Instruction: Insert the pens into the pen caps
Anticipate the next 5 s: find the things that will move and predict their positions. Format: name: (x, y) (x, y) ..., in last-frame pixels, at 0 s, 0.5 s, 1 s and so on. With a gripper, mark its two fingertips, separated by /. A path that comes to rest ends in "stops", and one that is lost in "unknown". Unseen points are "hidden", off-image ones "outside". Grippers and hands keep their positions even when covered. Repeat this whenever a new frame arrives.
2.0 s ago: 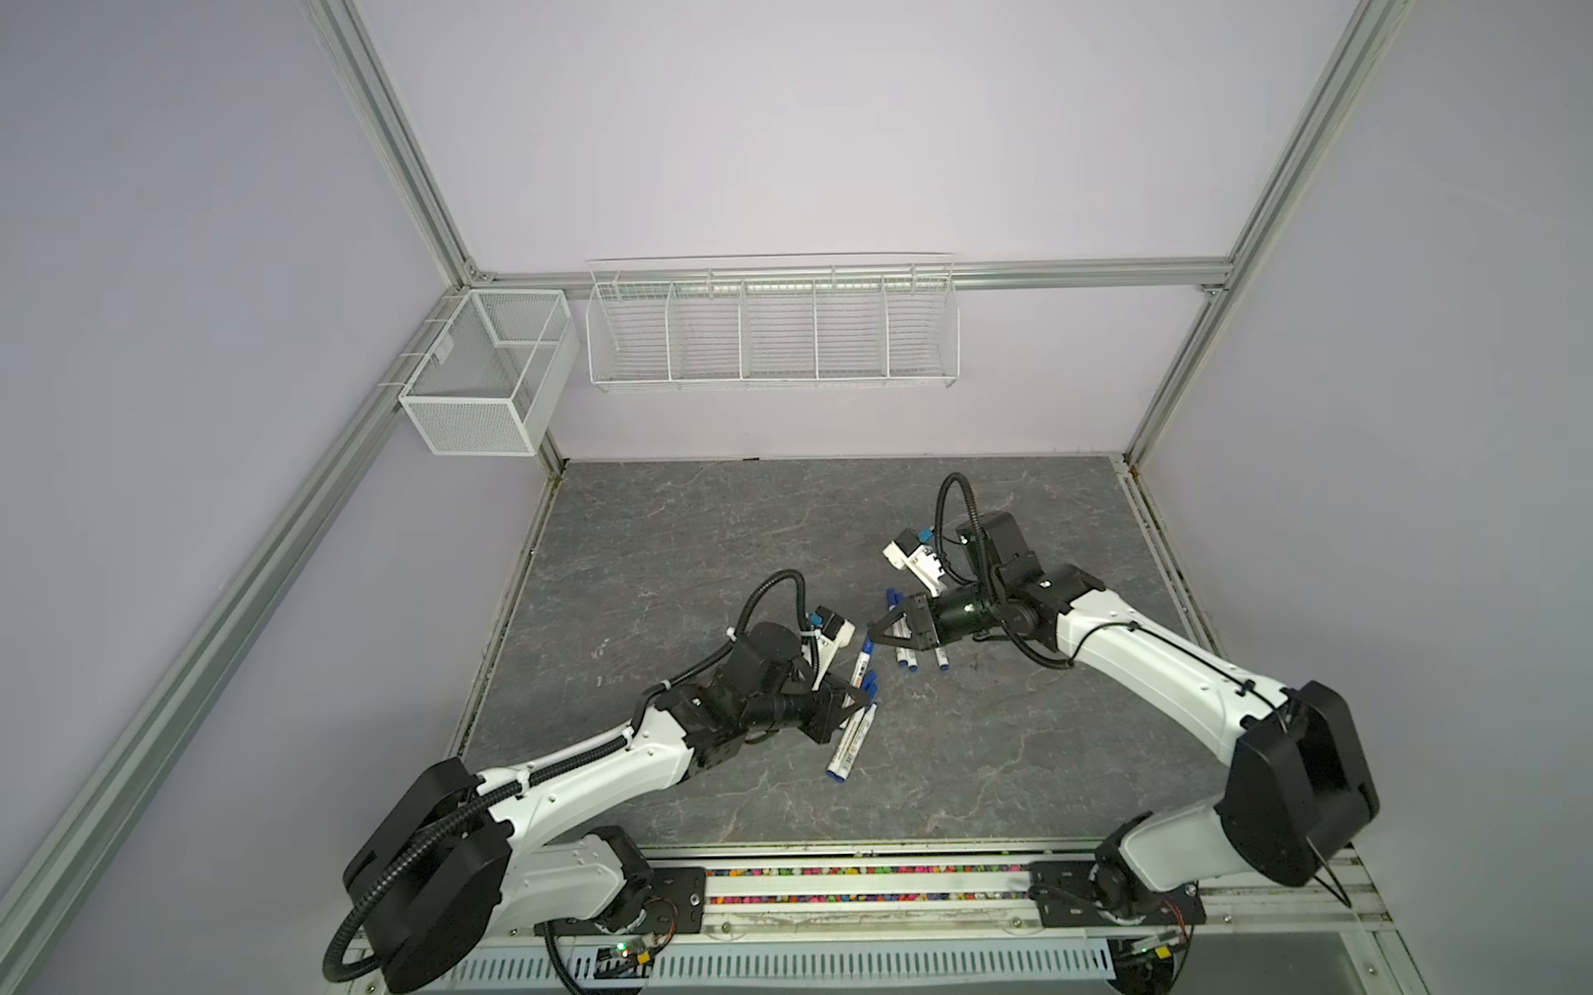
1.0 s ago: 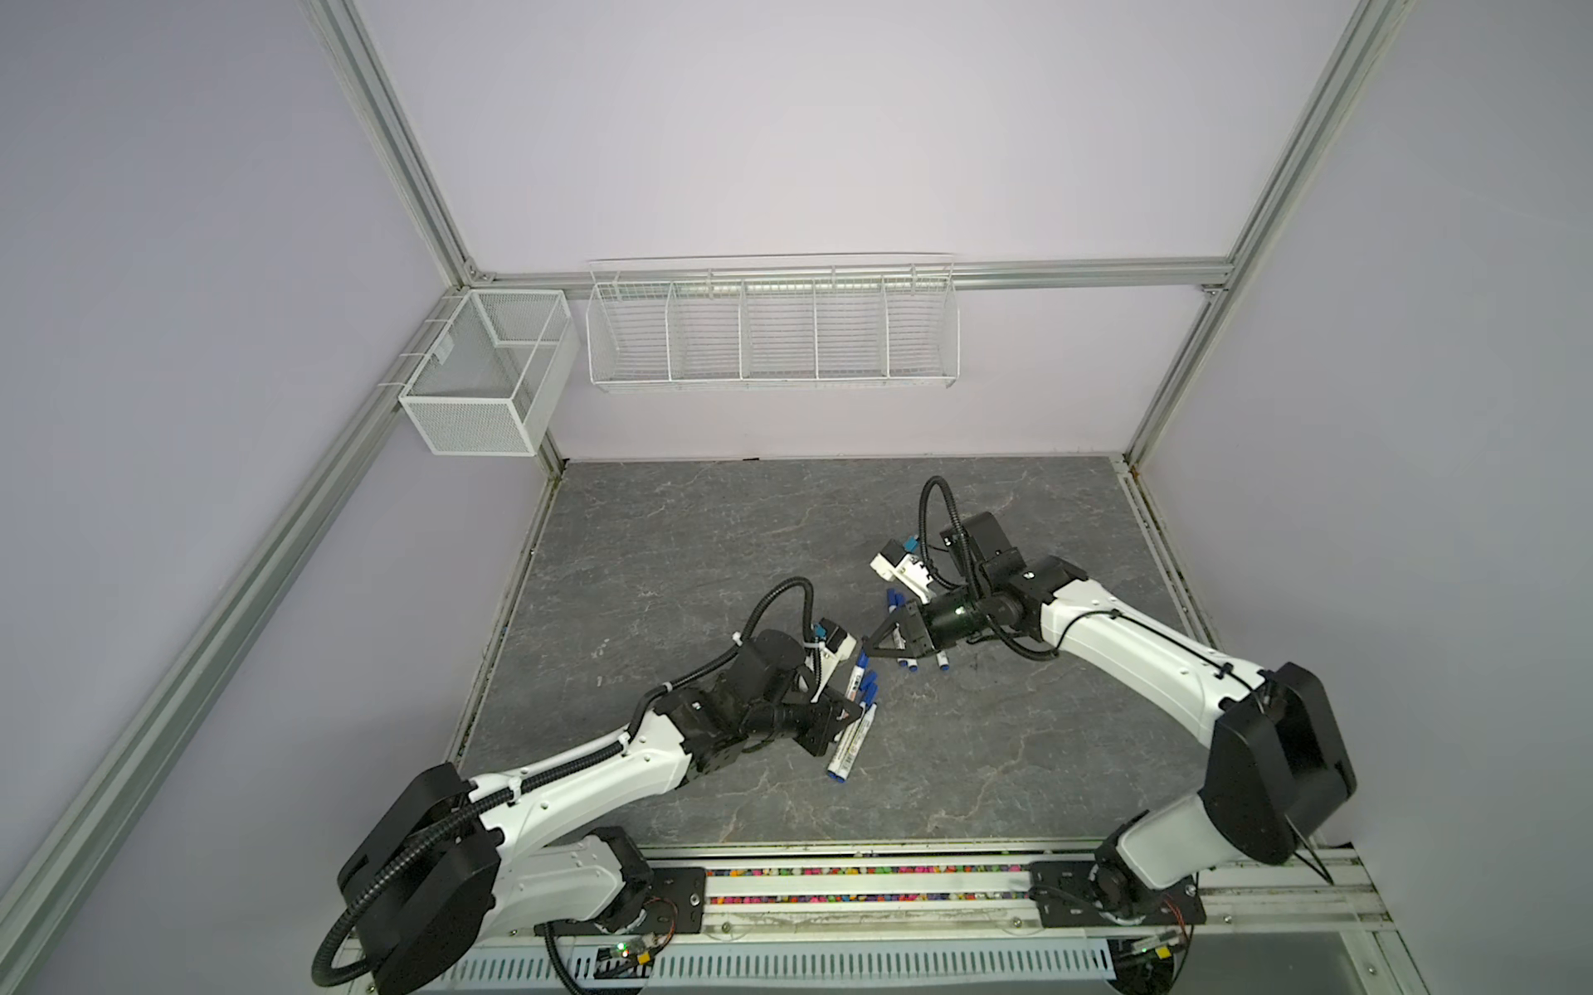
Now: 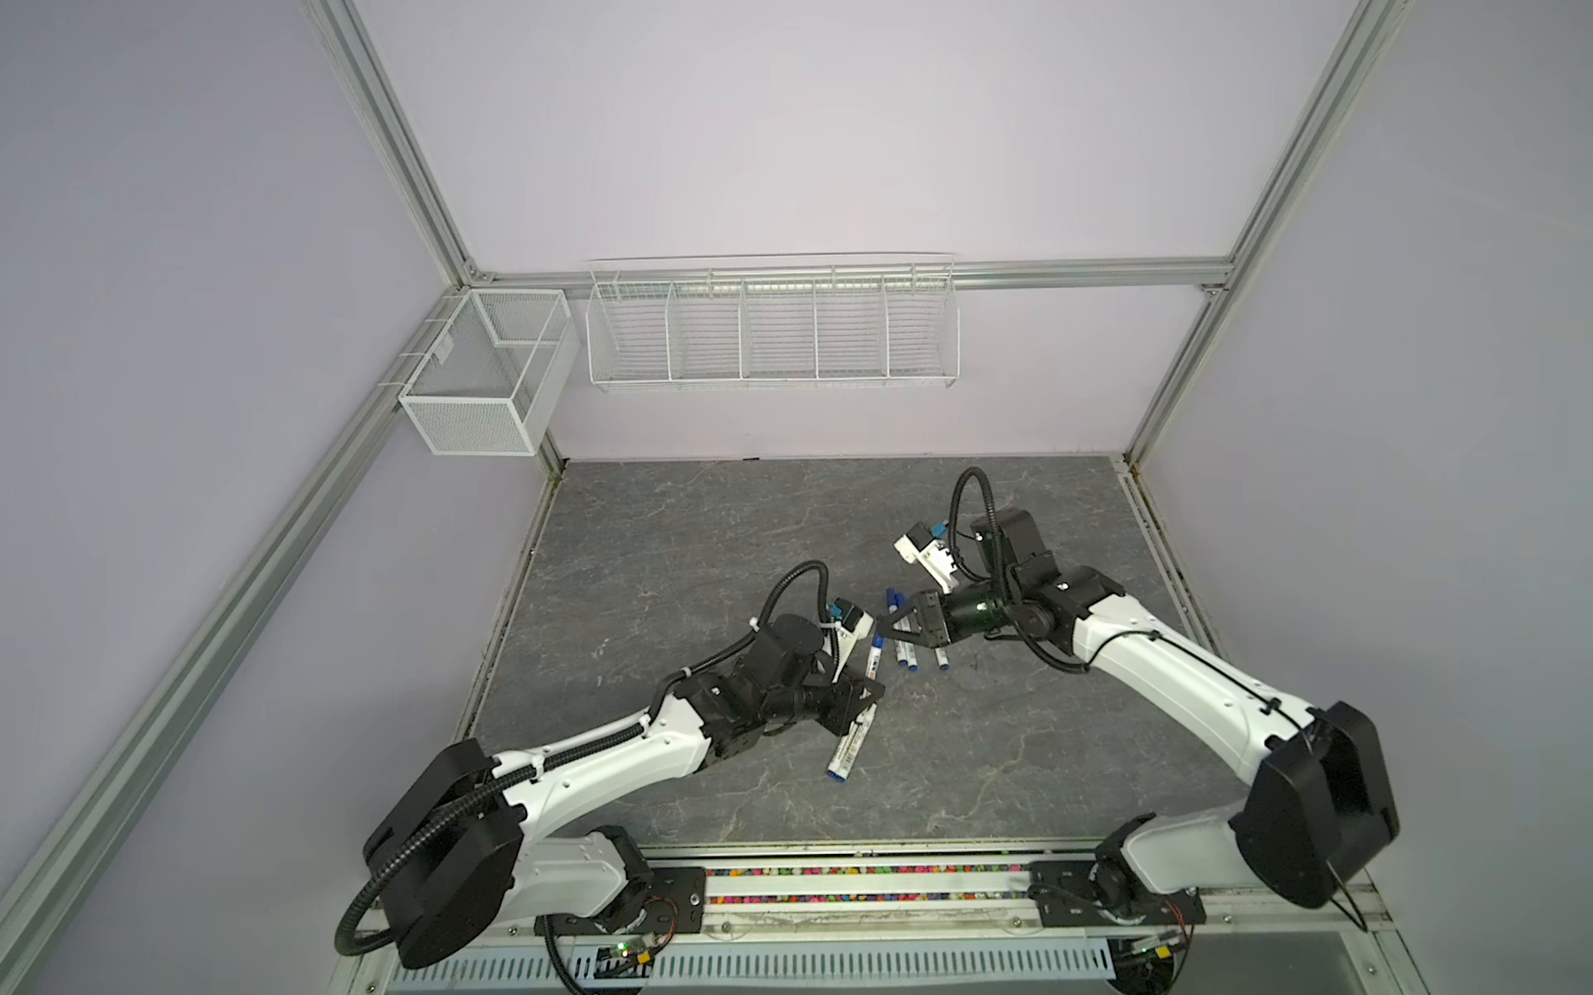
white marker pen: (869, 674) (881, 657) (884, 652) (961, 634) (958, 642) (952, 639) stops
blue pen cap: (879, 639) (889, 627) (891, 624) hidden hidden hidden hidden (928, 597) (928, 597) (928, 597) hidden
white marker pen: (846, 741) (846, 741) (846, 741) (846, 741) (846, 741) hidden hidden hidden hidden hidden (846, 652)
left gripper: (861, 684)/(879, 692) (874, 657)/(891, 664) (879, 652)/(896, 659) (859, 679)/(881, 694) (849, 701)/(864, 716) (843, 718)/(859, 730) (837, 734)/(854, 743) (833, 745)/(850, 752) (831, 747)/(848, 754) (829, 749)/(846, 756) (834, 692)/(850, 698)
right gripper: (884, 624)/(889, 637) (886, 622)/(889, 634) (884, 622)/(889, 632) (958, 604)/(971, 609) (948, 614)/(963, 619) (946, 615)/(961, 622) (945, 616)/(959, 625) (943, 617)/(958, 627) (942, 617)/(957, 627) (941, 617)/(956, 627) (884, 626)/(892, 638)

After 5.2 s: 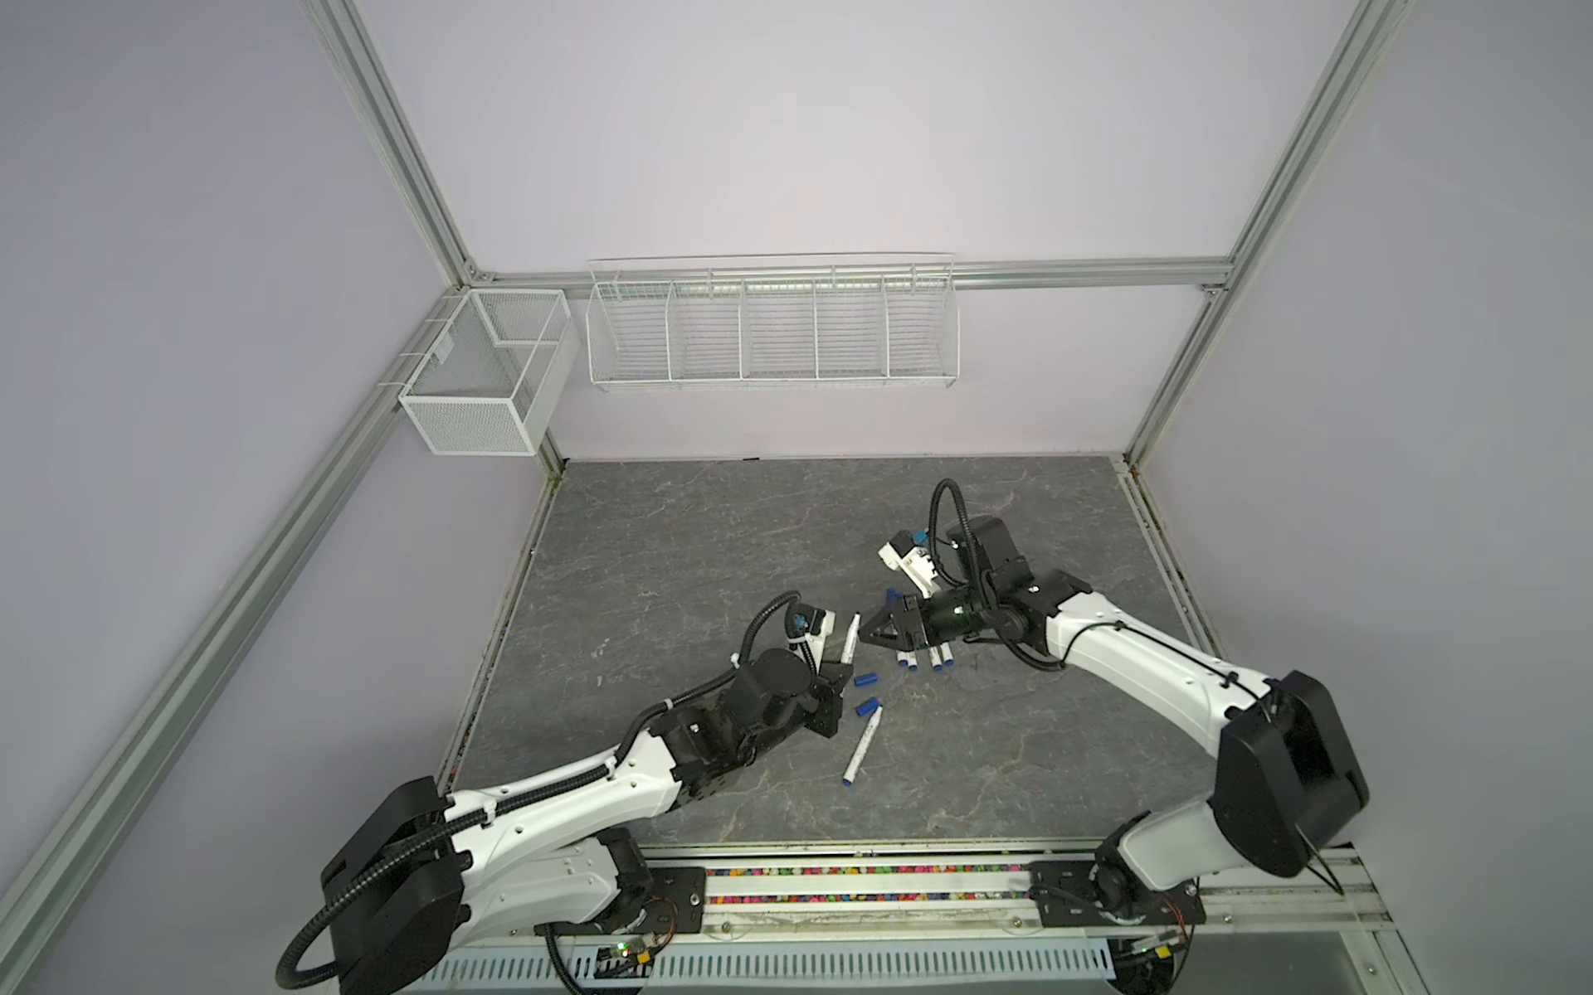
white marker pen: (846, 652) (851, 659) (854, 657) (854, 653) (824, 652) (802, 658) (785, 665) stops
left gripper: (836, 669)/(851, 674) (841, 667)/(856, 672) (846, 662)/(861, 667) (848, 655)/(865, 660) (819, 660)/(836, 663) (797, 667)/(815, 669) (780, 673)/(797, 675) (769, 677)/(787, 680) stops
right gripper: (861, 629)/(866, 642) (846, 627)/(851, 642) (846, 624)/(851, 639) (846, 626)/(853, 641) (852, 645)/(860, 656) (850, 657)/(861, 664) (846, 666)/(861, 670) (842, 670)/(860, 672) (839, 667)/(855, 668) stops

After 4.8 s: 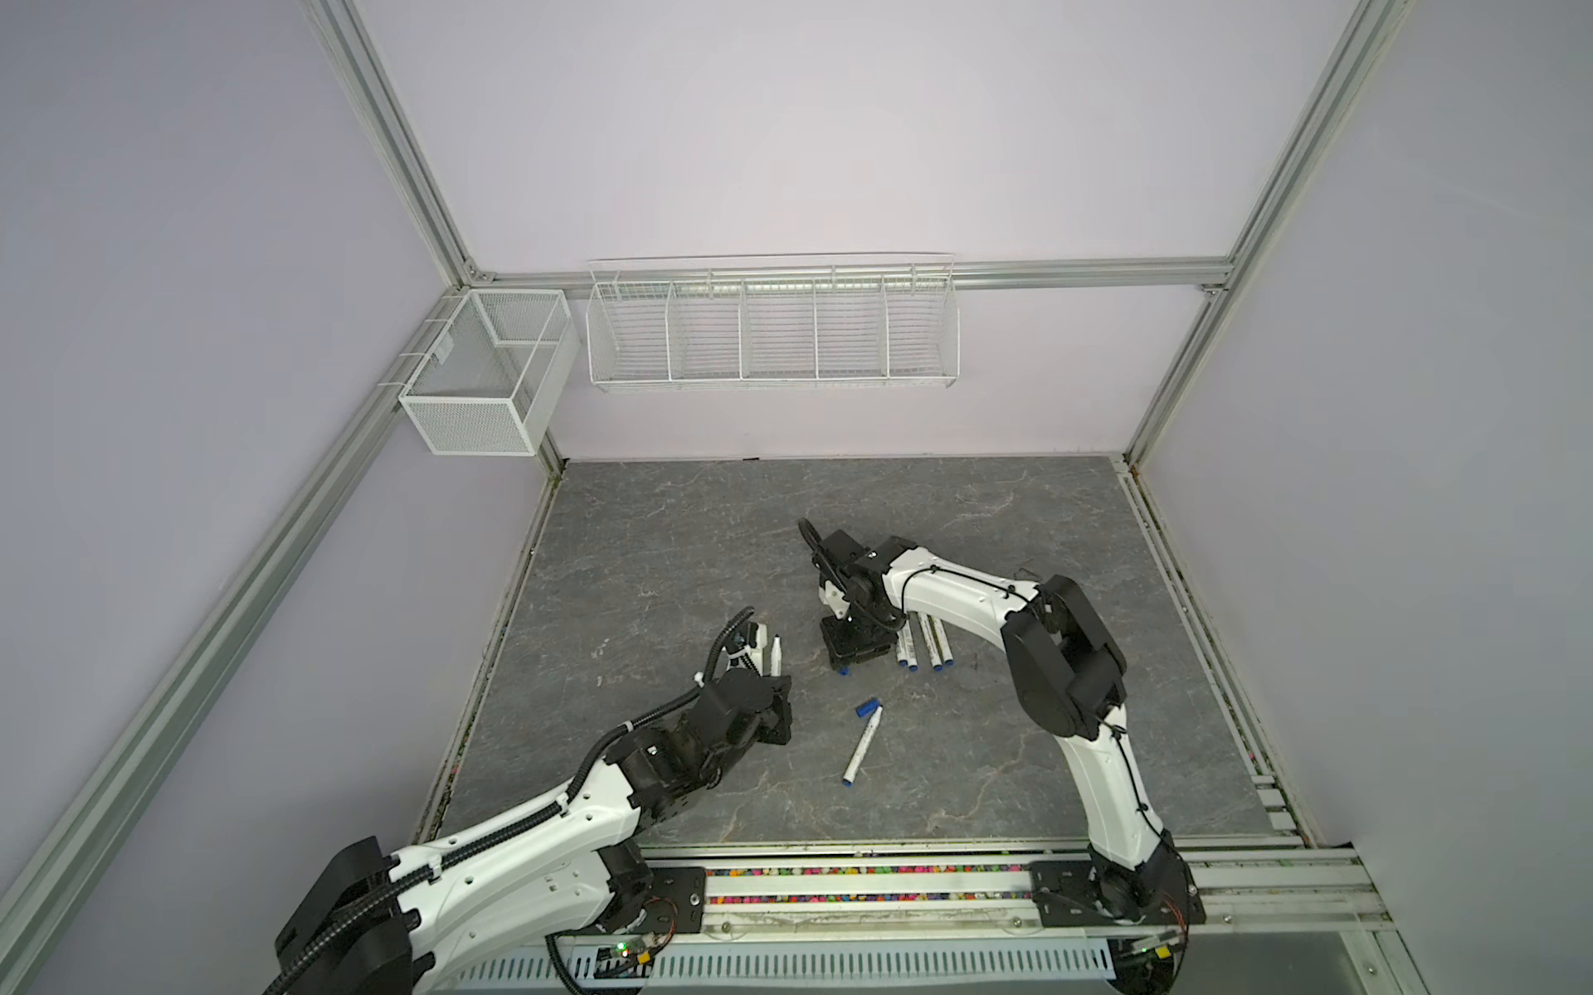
white marker pen: (774, 672) (793, 683) (816, 689) (835, 678) (841, 672) (843, 672) (848, 673) (852, 682) (855, 690) stops
blue pen cap: (841, 667) (856, 651) (865, 636) (854, 629) (851, 633) (853, 637) (858, 642) (864, 653) (867, 662) stops
left gripper: (769, 682)/(787, 684) (787, 691)/(805, 695) (808, 696)/(826, 701) (828, 687)/(844, 692) (834, 684)/(850, 689) (835, 681)/(853, 686) (841, 682)/(858, 689) (844, 690)/(861, 698) (845, 698)/(863, 705) stops
right gripper: (834, 662)/(849, 662) (849, 645)/(863, 648) (858, 627)/(869, 634) (848, 614)/(856, 627) (844, 615)/(851, 628) (844, 620)/(851, 632) (854, 626)/(860, 639) (864, 639)/(869, 650) (868, 649)/(873, 660) stops

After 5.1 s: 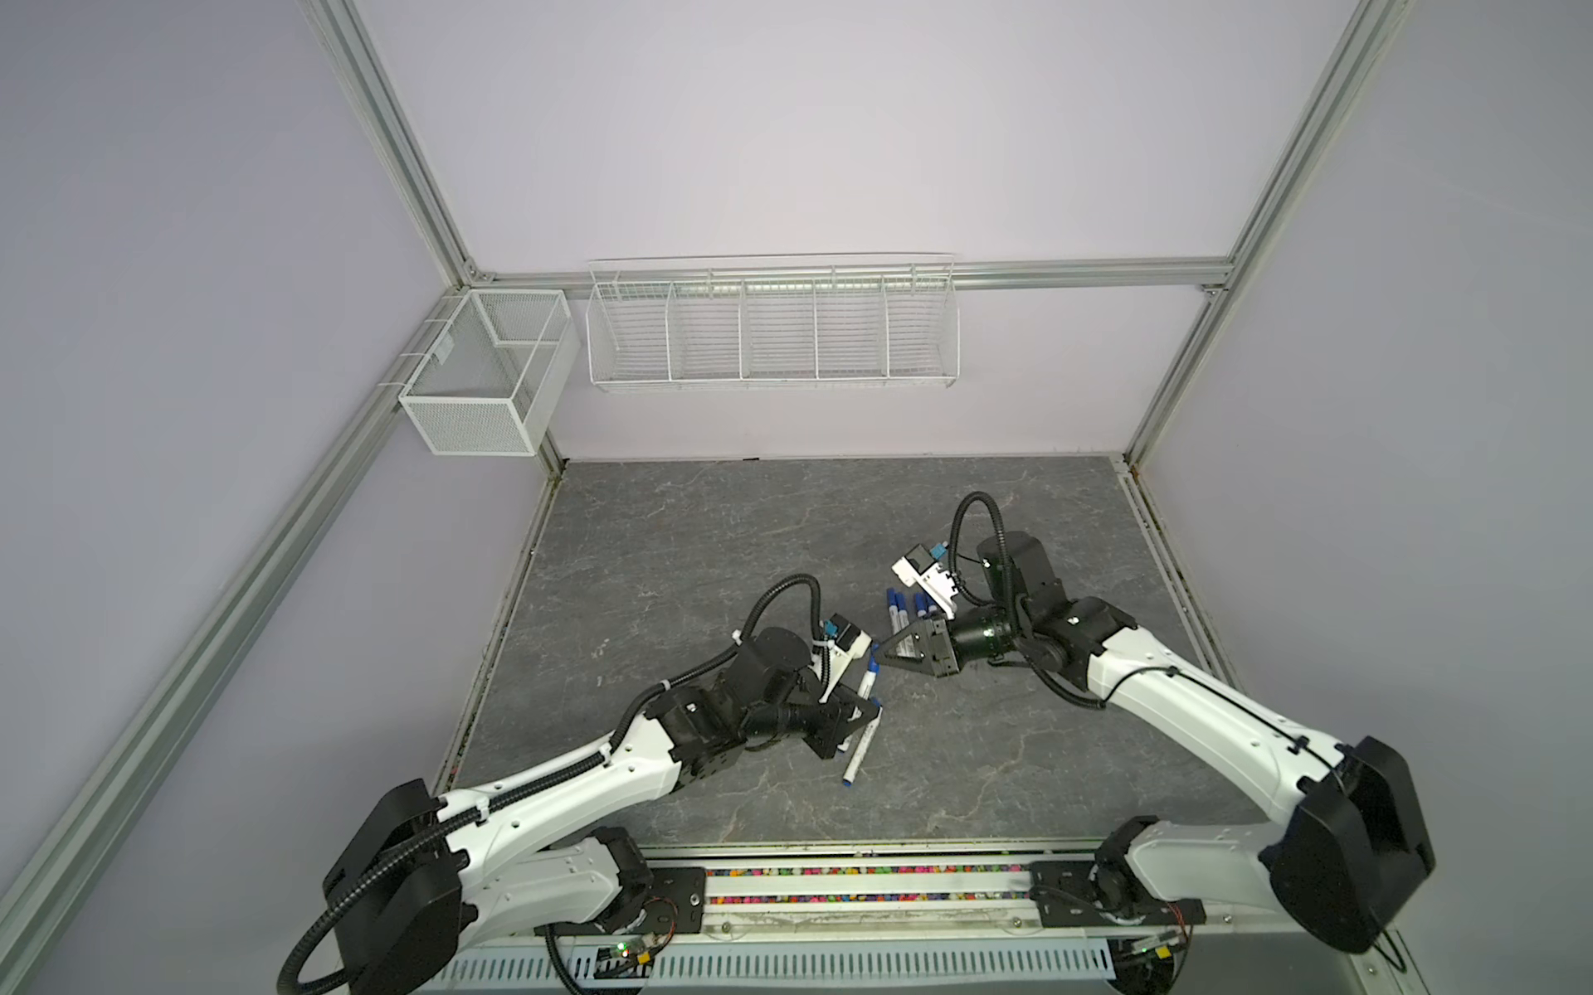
white marker pen: (861, 694) (869, 670) (871, 661) (869, 647) (871, 657) (871, 657) (857, 677) (847, 707) (848, 684) (850, 661) (850, 644)
blue pen cap: (874, 662) (879, 641) (881, 633) (879, 617) (879, 632) (879, 629) (866, 650) (858, 679) (854, 653) (851, 627) (849, 609)
left gripper: (854, 704)/(874, 711) (862, 675)/(882, 683) (863, 666)/(882, 674) (859, 652)/(876, 659) (866, 657)/(886, 664) (866, 657)/(886, 664) (850, 682)/(867, 689) (837, 712)/(854, 719) (840, 689)/(858, 694) (842, 666)/(862, 669) (843, 650)/(864, 652)
right gripper: (879, 649)/(884, 662) (881, 629)/(886, 641) (880, 629)/(885, 641) (876, 637)/(881, 652) (876, 614)/(884, 627) (871, 609)/(879, 622) (861, 630)/(868, 643) (860, 666)/(870, 676) (865, 665)/(875, 676) stops

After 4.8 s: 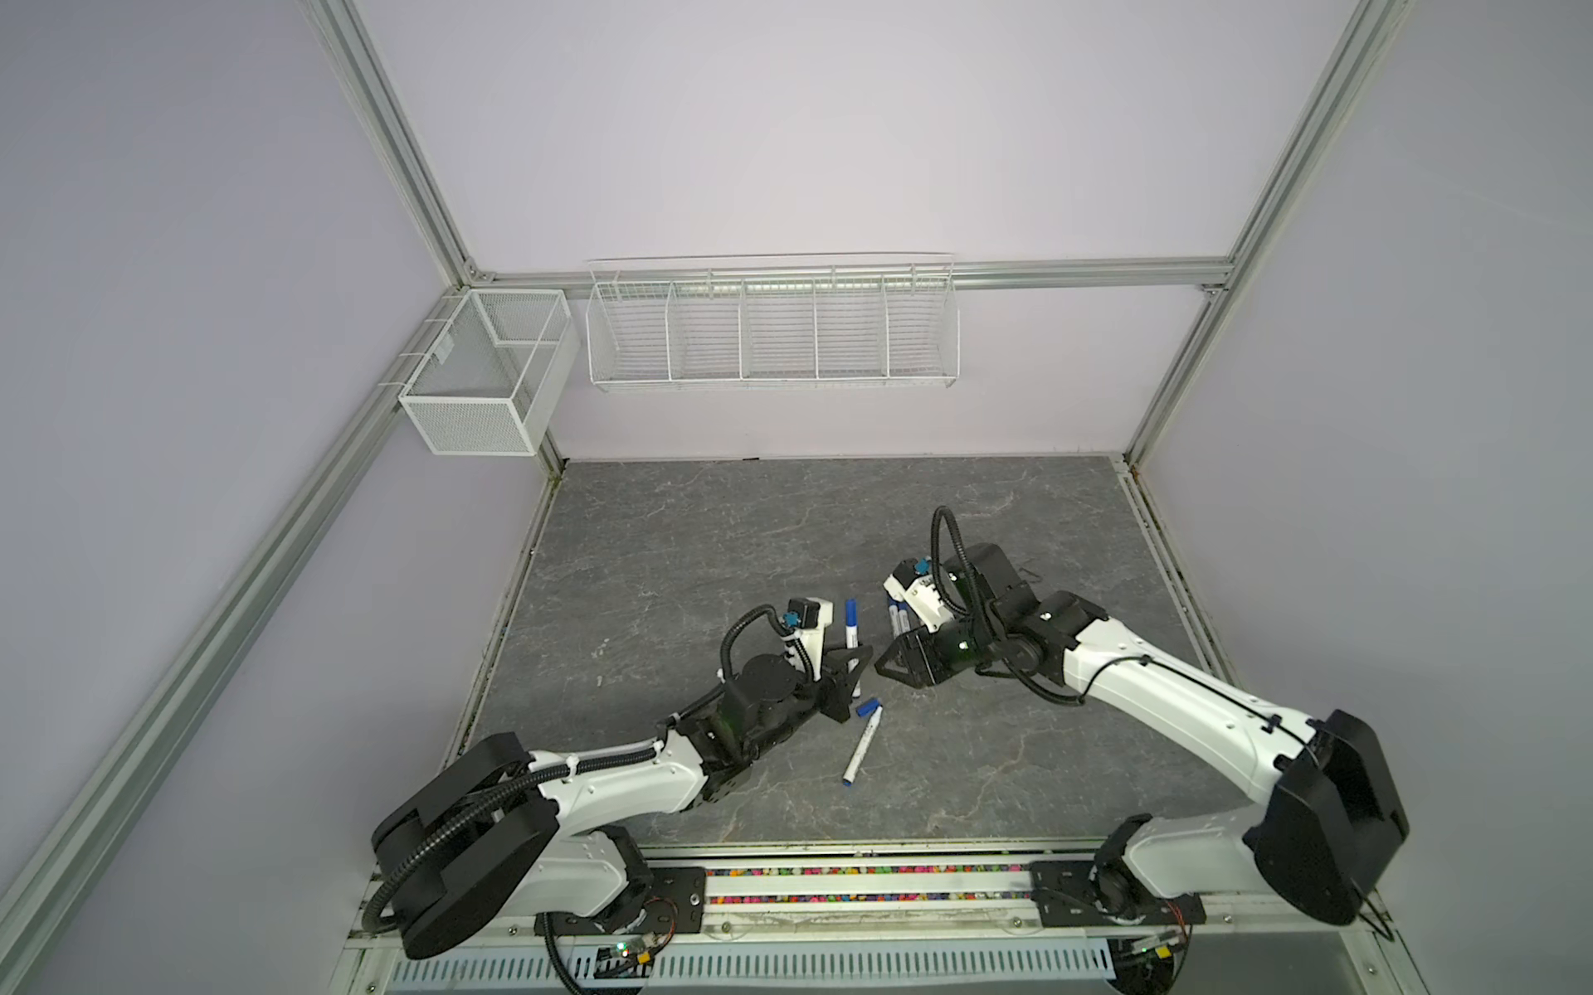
white marker pen: (851, 647) (849, 642) (850, 641) (872, 637) (966, 637) (963, 647) (948, 642) stops
blue pen cap: (849, 612) (849, 607) (850, 606) (854, 602) hidden hidden (938, 607) (938, 607) (938, 607) hidden hidden
white marker pen: (861, 746) (861, 746) (861, 746) (861, 746) (861, 746) hidden hidden hidden (886, 719) (866, 651) (870, 650)
left gripper: (844, 652)/(864, 654) (841, 649)/(863, 650) (841, 648)/(864, 652) (843, 654)/(876, 664) (861, 701)/(886, 711) (864, 769)/(889, 766) (858, 772)/(876, 773) (865, 752)/(881, 755) (879, 724)/(896, 729) (852, 671)/(867, 676) (857, 667)/(872, 672)
right gripper: (874, 662)/(884, 674) (867, 648)/(877, 663) (851, 624)/(861, 647) (867, 621)/(880, 633) (958, 607)/(973, 614) (953, 622)/(971, 627) (942, 611)/(958, 621) (961, 596)/(973, 609) (991, 582)/(1001, 599) (886, 626)/(894, 640) (873, 625)/(880, 639)

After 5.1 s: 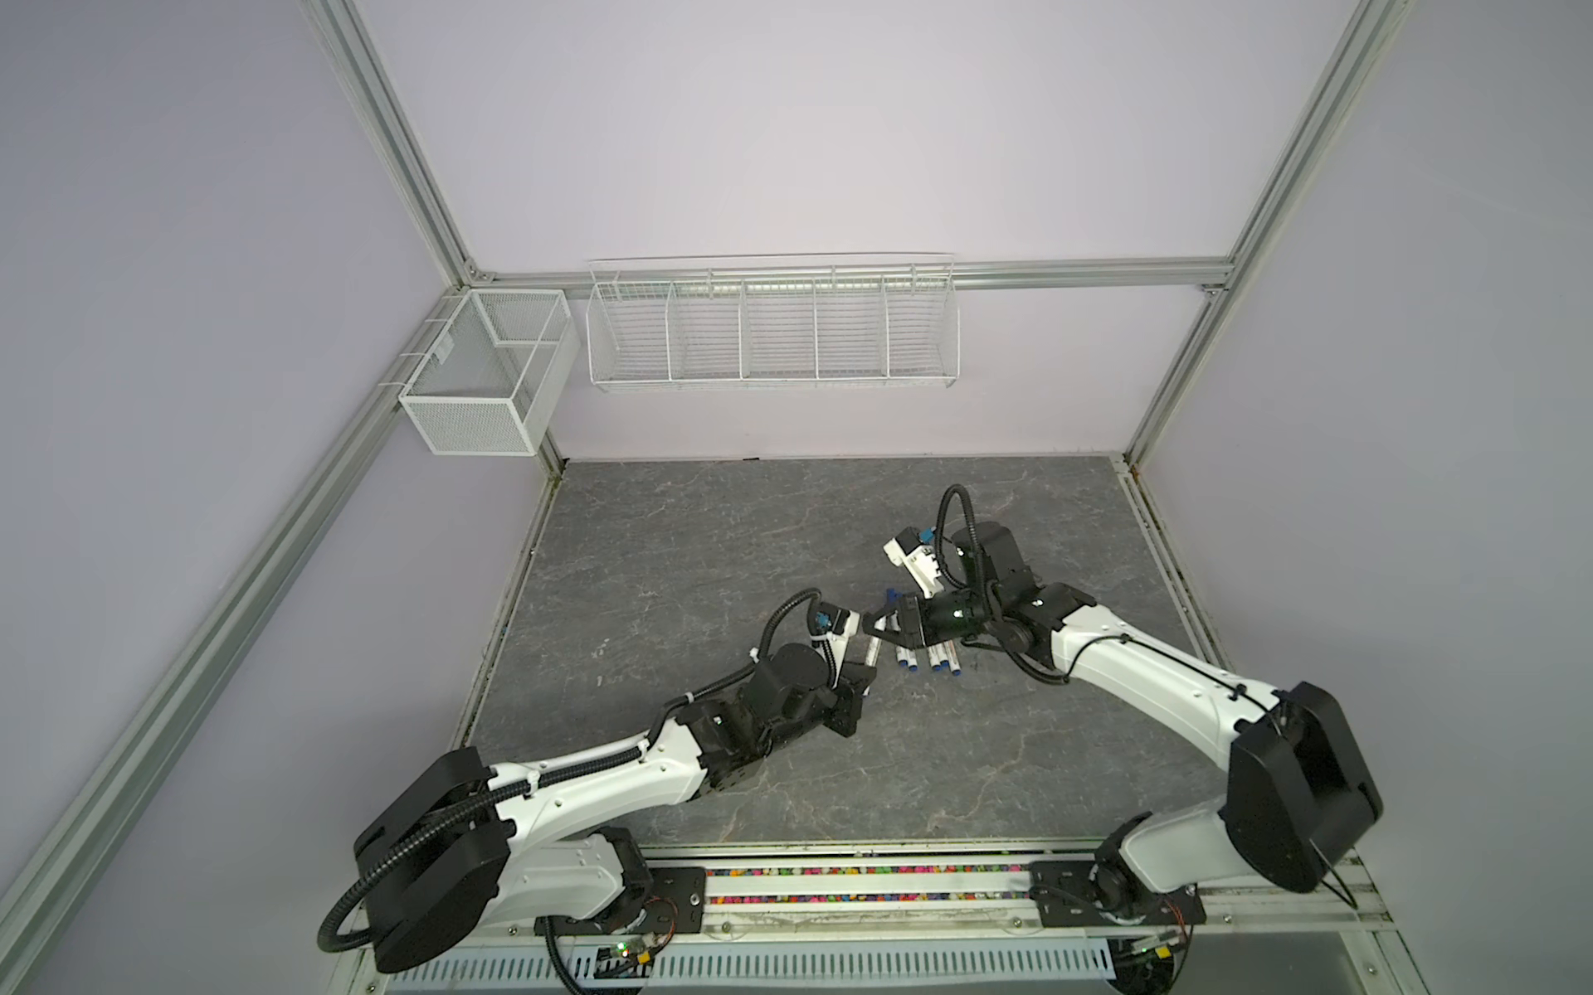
white marker pen: (871, 652) (869, 652) (834, 643) (809, 637) hidden hidden hidden (797, 647) (835, 657) (857, 662) (859, 662)
blue pen cap: hidden hidden hidden (856, 697) (856, 699) hidden hidden (869, 676) (867, 631) stops
left gripper: (859, 667)/(874, 672) (859, 664)/(874, 669) (829, 657)/(843, 661) (797, 657)/(812, 660) (776, 669)/(791, 672) (772, 669)/(787, 672) (774, 667)/(789, 669) (794, 662)/(809, 665) (828, 672)/(845, 677) (847, 677)/(865, 685) (849, 679)/(866, 687)
right gripper: (871, 622)/(879, 637) (869, 622)/(876, 637) (861, 645)/(873, 657) (855, 673)/(871, 683) (847, 702)/(867, 709) (837, 705)/(855, 706) (842, 690)/(855, 692) (861, 671)/(876, 674) (861, 619)/(871, 629) stops

